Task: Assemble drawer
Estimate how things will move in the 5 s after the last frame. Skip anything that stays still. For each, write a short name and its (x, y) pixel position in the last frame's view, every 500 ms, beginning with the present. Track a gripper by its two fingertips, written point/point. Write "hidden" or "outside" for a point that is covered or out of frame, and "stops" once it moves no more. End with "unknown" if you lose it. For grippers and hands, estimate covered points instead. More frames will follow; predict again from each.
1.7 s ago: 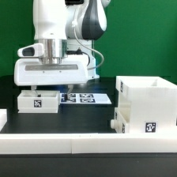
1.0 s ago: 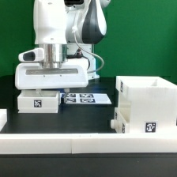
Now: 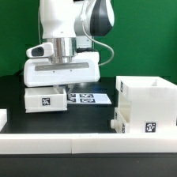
small white drawer with knob: (46, 100) (54, 99) (62, 98) (69, 98) (77, 98) (80, 99) (93, 102) (98, 103) (101, 104) (103, 105) (106, 105)
gripper: (60, 101)/(61, 101) (78, 97)/(80, 96) (75, 98)/(77, 97) (75, 97)/(77, 97) (76, 97)/(77, 97) (77, 97)/(77, 97) (85, 100)/(85, 100) (85, 101)/(85, 100) (88, 102)/(88, 101) (92, 102)/(91, 101) (95, 102)/(95, 102)

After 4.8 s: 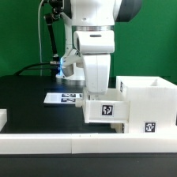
small white drawer with knob: (105, 105) (106, 105) (107, 106) (108, 106) (108, 106) (109, 106) (114, 106) (118, 106) stops
gripper: (93, 102)/(93, 101) (96, 102)/(96, 102) (97, 102)/(97, 102) (97, 103)/(96, 102) (97, 103)/(96, 102) (96, 103)/(96, 102) (100, 103)/(99, 103) (103, 103)/(103, 103) (107, 92)/(101, 87) (90, 90)/(83, 83) (83, 98)/(77, 89)

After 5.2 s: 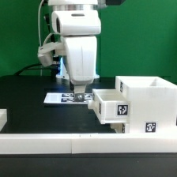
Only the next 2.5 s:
small white drawer with knob: (118, 106) (120, 106) (122, 106) (127, 106) (137, 106) (139, 106)
gripper: (78, 101)/(73, 91) (85, 112)/(81, 101) (98, 114)/(93, 102) (104, 114)/(98, 103) (113, 114)/(106, 103) (117, 115)/(110, 105)

